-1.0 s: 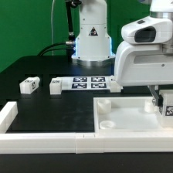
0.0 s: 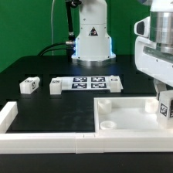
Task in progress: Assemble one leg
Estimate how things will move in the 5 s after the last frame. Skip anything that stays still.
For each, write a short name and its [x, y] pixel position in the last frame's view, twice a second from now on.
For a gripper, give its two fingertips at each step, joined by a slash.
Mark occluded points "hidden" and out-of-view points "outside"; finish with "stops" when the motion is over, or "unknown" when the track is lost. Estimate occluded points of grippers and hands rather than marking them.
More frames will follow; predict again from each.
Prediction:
gripper: [164, 103]/outside [156, 102]/outside [153, 106]/outside [158, 106]/outside [161, 105]/outside [164, 103]/outside [165, 102]/outside [152, 101]/outside [151, 105]/outside [154, 106]/outside [158, 105]/outside

